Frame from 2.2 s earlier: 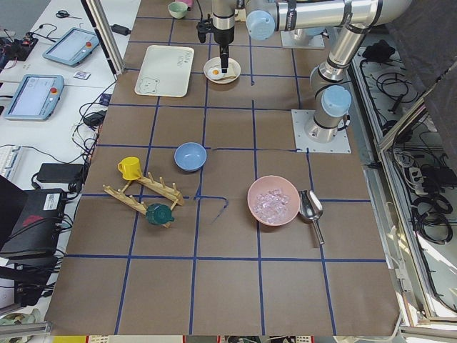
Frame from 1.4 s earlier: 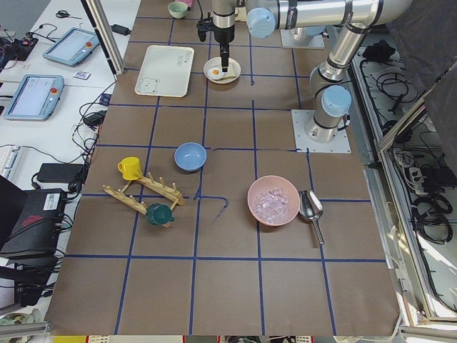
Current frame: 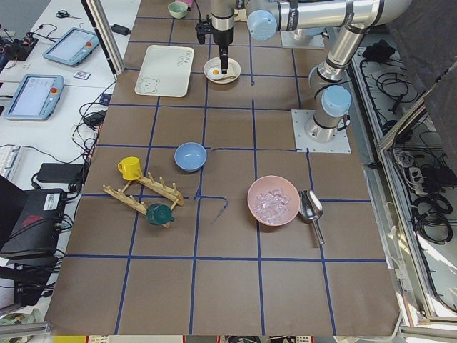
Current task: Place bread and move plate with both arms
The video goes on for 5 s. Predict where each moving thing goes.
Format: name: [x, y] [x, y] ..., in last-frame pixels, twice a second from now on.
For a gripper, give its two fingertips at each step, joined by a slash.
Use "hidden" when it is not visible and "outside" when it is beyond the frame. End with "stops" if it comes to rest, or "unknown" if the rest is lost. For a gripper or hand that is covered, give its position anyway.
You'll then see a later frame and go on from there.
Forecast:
robot's right gripper: outside outside [218, 0]/outside [223, 12]/[224, 1] [223, 16]/[223, 6] [225, 15]/[225, 7] [225, 16]/[225, 8] [226, 14]/[226, 12] [226, 12]/[226, 11] [228, 7]/[228, 6] [221, 0]/outside

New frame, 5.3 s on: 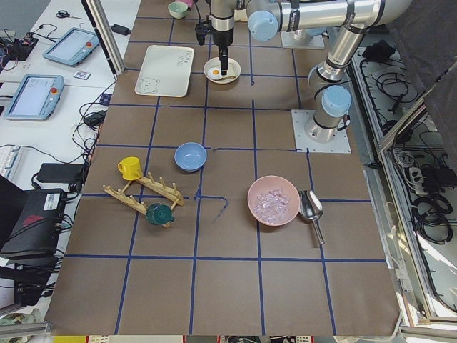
robot's left gripper: [224, 76]/[222, 61] [224, 76]/[222, 61] [224, 76]/[222, 61] [224, 76]/[222, 61] [224, 76]/[222, 61] [224, 76]/[222, 61] [224, 79]/[222, 64] [218, 86]/[216, 72] [211, 91]/[207, 76] [215, 89]/[211, 77] [220, 89]/[217, 78]
robot's right gripper: [215, 18]/[216, 18] [218, 54]/[218, 53] [219, 60]/[219, 59] [219, 64]/[219, 63] [220, 65]/[219, 64] [216, 65]/[214, 56] [213, 45]/[211, 34] [218, 13]/[217, 2] outside outside outside

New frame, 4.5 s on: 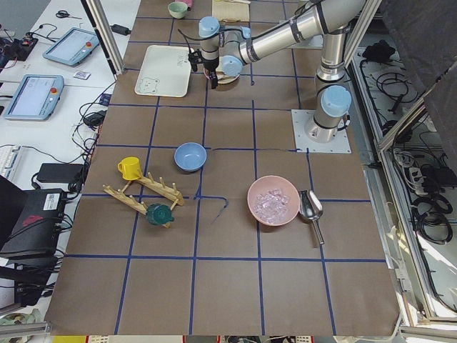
round cream plate: [222, 70] [222, 70] [222, 70] [221, 70] [216, 68] [208, 64] [198, 60] [181, 60] [167, 60] [167, 62] [168, 64]
plain bread slice: [217, 66] [217, 66] [217, 66] [216, 66] [212, 65] [203, 61] [193, 56] [176, 56] [161, 57] [162, 59] [163, 61]
bread slice with fried egg: [220, 72] [220, 72] [220, 72] [219, 72] [214, 70] [206, 66] [196, 62] [179, 62] [165, 62] [166, 64] [167, 66]
robot's left gripper: [215, 89]/[211, 77] [220, 89]/[217, 78] [226, 91]/[224, 81] [225, 87]/[225, 84] [220, 82]/[219, 81] [213, 76]/[212, 75] [202, 72]/[202, 72] [175, 67]/[175, 67] [166, 74]/[166, 74] [167, 77]/[167, 73] [167, 79]/[167, 63]

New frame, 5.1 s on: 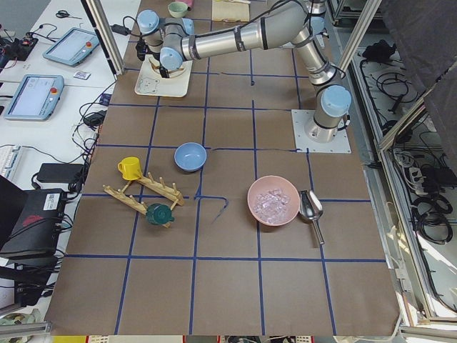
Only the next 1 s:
robot's left gripper: [167, 79]/[167, 62] [176, 67]/[176, 51] [196, 60]/[195, 44]

